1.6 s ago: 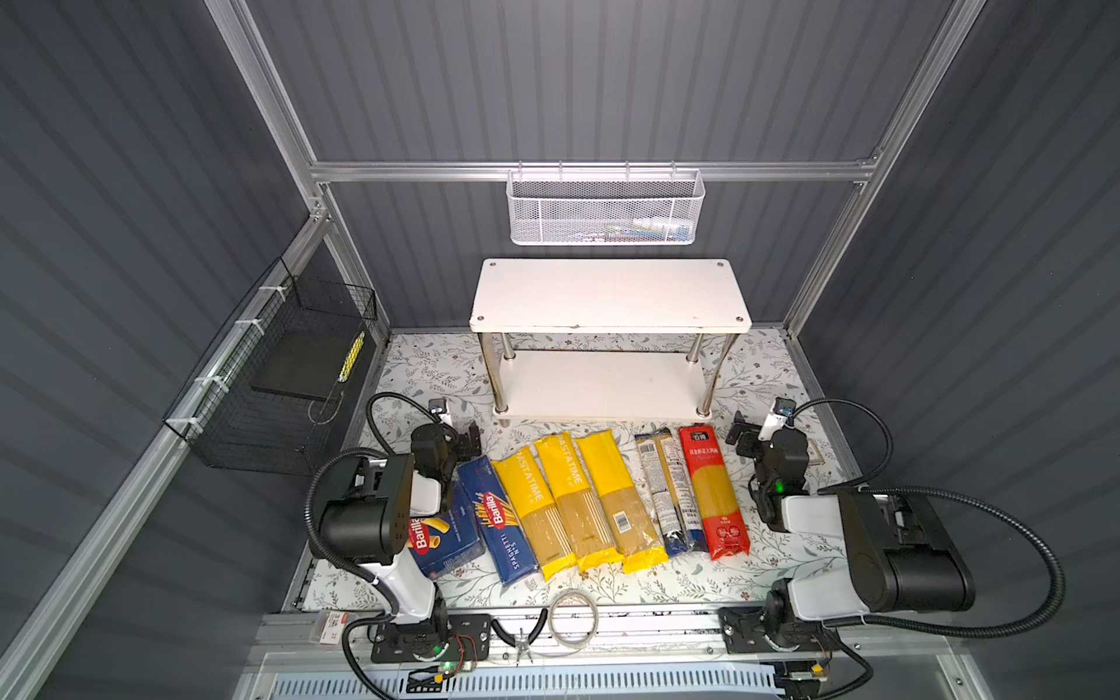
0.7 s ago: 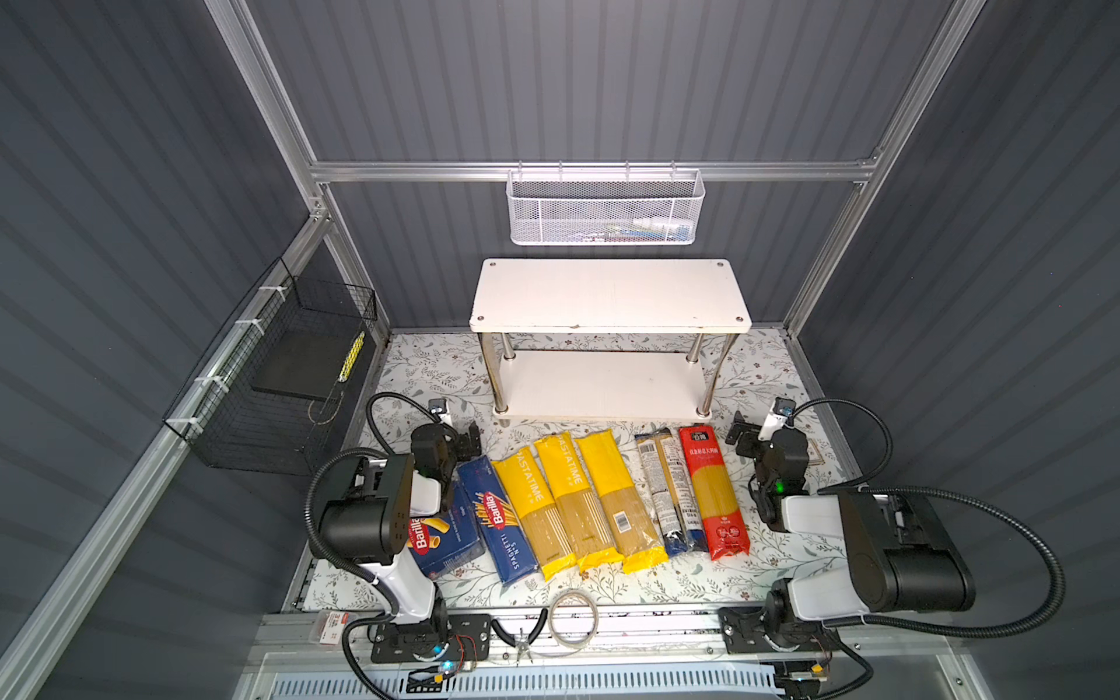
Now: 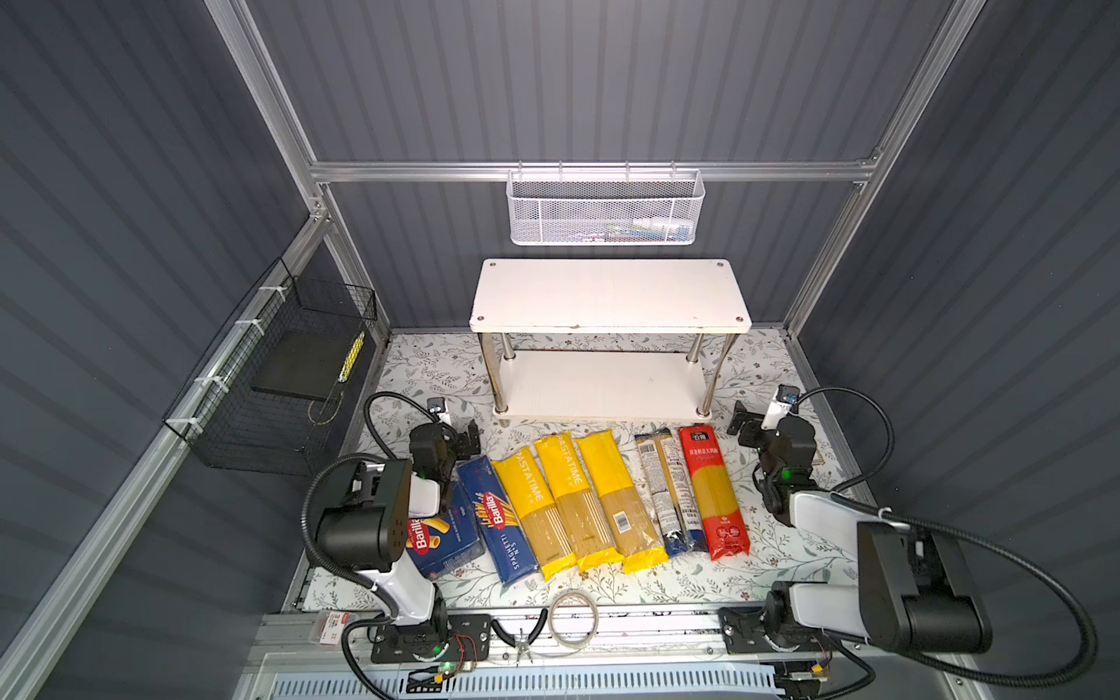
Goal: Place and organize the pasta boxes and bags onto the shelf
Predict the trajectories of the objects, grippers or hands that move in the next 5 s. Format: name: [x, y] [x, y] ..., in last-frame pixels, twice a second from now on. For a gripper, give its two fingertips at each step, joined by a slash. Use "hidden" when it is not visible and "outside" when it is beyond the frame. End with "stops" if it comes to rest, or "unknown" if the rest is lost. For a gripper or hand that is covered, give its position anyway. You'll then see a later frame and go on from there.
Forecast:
left gripper: [474, 423]/[469, 436] [490, 432]/[484, 448] [505, 440]/[498, 461] [512, 443]/[505, 466] stops
right gripper: [730, 430]/[739, 404] [714, 449]/[730, 433] [698, 467]/[722, 461] [691, 476]/[722, 474] [690, 480]/[729, 478] [689, 483]/[731, 481] [691, 485]/[731, 483] [695, 485]/[730, 483] [698, 486]/[726, 485] stops

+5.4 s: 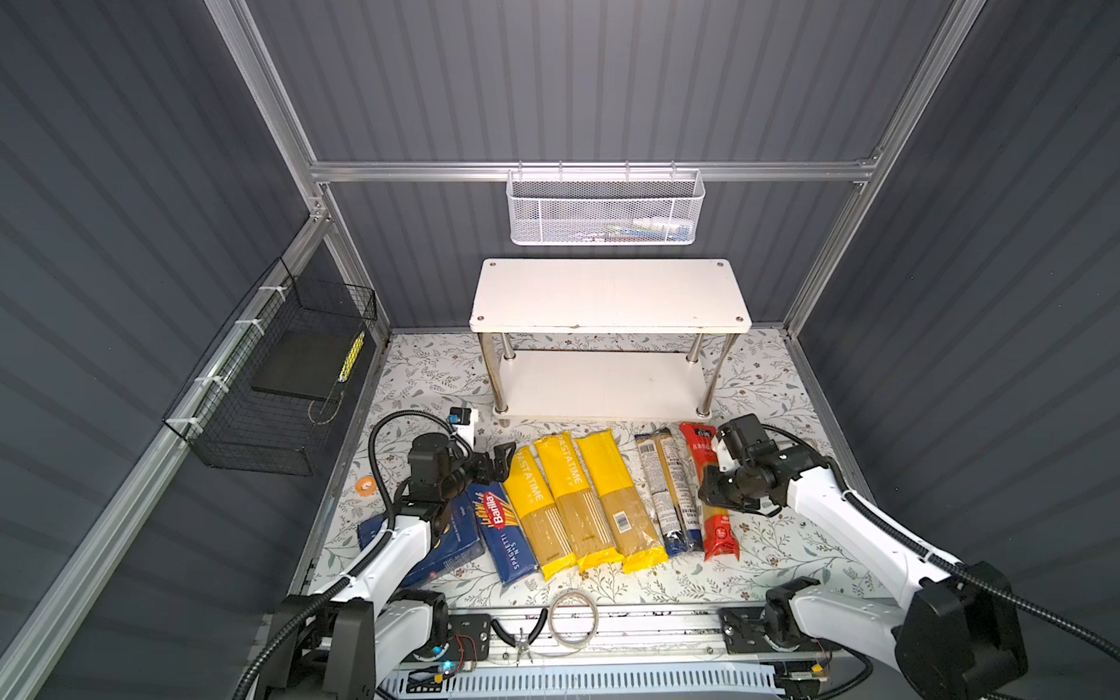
red spaghetti bag: [711, 490] [702, 486] [695, 464] [687, 430] [684, 419] [683, 427] [681, 455] [660, 455] [663, 429] [684, 371] [713, 318]
right gripper: [700, 494]/[719, 490] [691, 490]/[711, 486] [683, 467]/[703, 464] [677, 438]/[696, 433] [674, 428]/[693, 423] [673, 437]/[692, 432] [670, 462]/[690, 457] [652, 464]/[673, 457] [656, 439]/[678, 431] [675, 382]/[698, 373] [700, 330]/[724, 322]

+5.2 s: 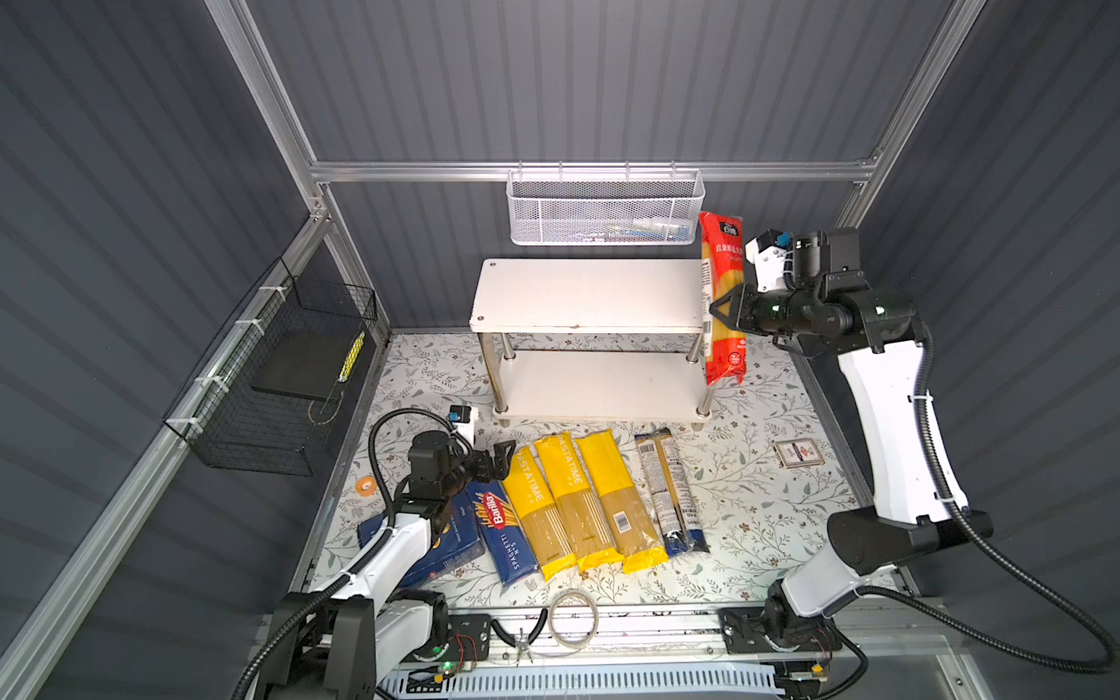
right gripper: [711, 310]/[735, 301] [713, 300]/[736, 291] [714, 293]/[735, 283] [714, 289]/[730, 276] [720, 297]/[727, 277] [734, 357]/[722, 330] [735, 419]/[711, 383] [720, 408]/[697, 374] [708, 399]/[686, 367] [688, 390]/[667, 360] [667, 395]/[646, 367]

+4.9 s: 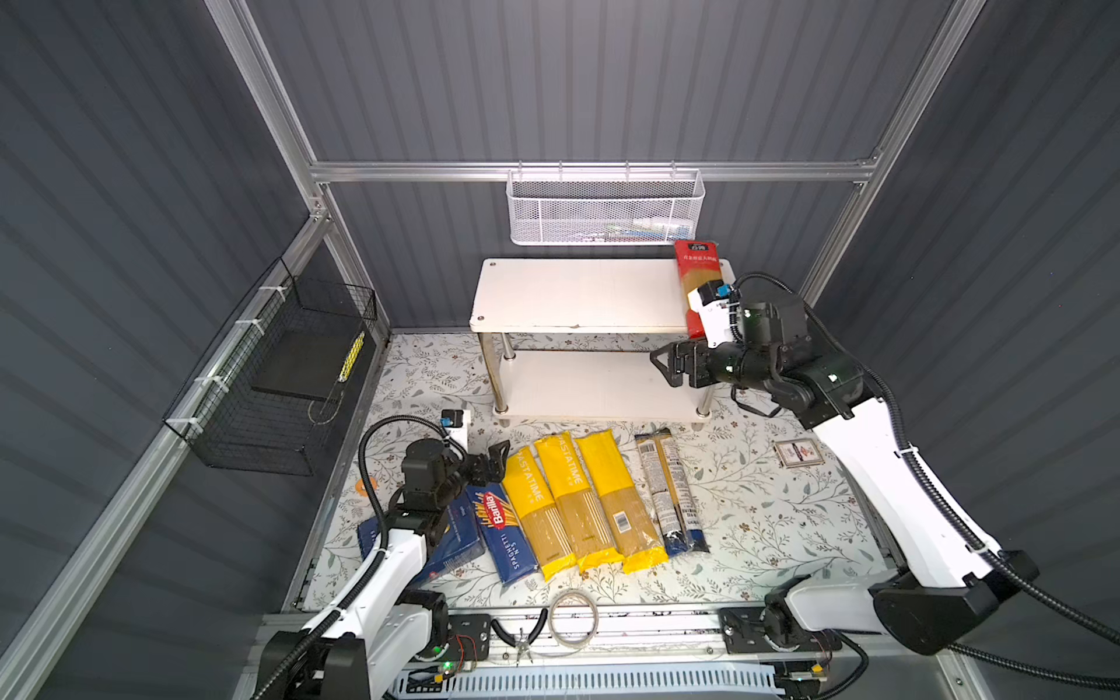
right gripper: [670, 383]/[649, 355] [657, 442]/[634, 413] [655, 474]/[646, 452] [662, 489]/[674, 478] [656, 497]/[687, 491] stops

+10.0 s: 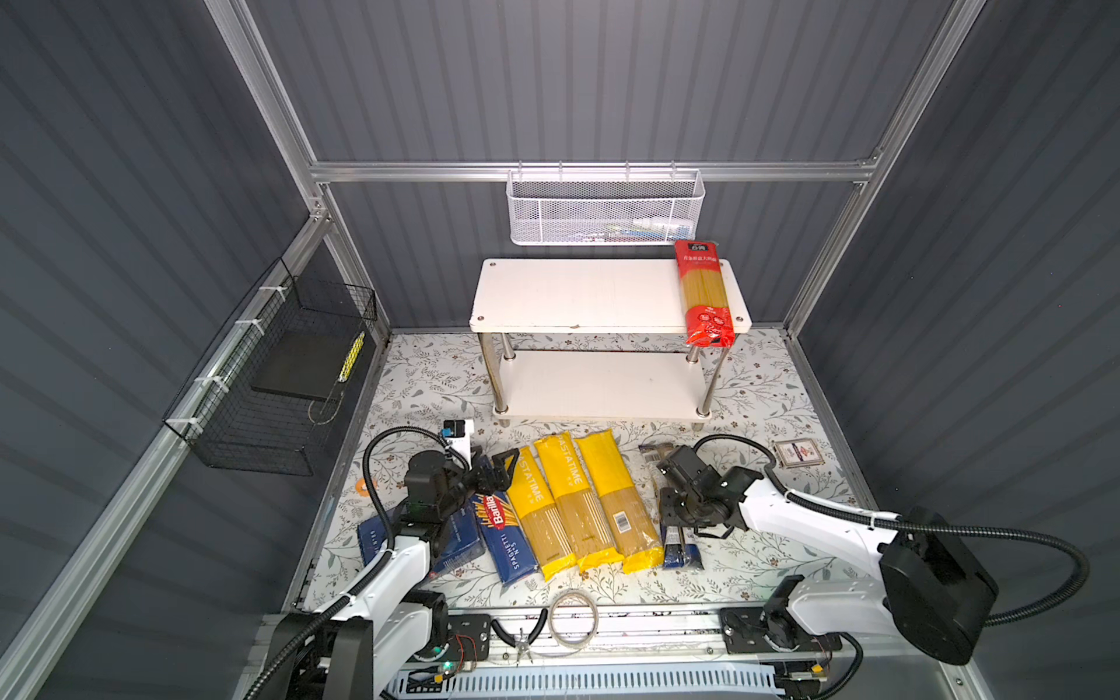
clear and blue spaghetti bag: [670, 504] [658, 491] [641, 471] [630, 449] [623, 428] [622, 406] [626, 357] [643, 318] [644, 291] [653, 285] [656, 280]
right gripper: [660, 508]/[683, 504] [648, 496]/[670, 492] [631, 478]/[653, 473] [621, 457]/[644, 450] [614, 435]/[637, 428] [614, 414]/[637, 407] [618, 368]/[640, 359] [631, 326]/[654, 319] [631, 301]/[654, 294] [641, 294]/[664, 288] [644, 289]/[667, 284]

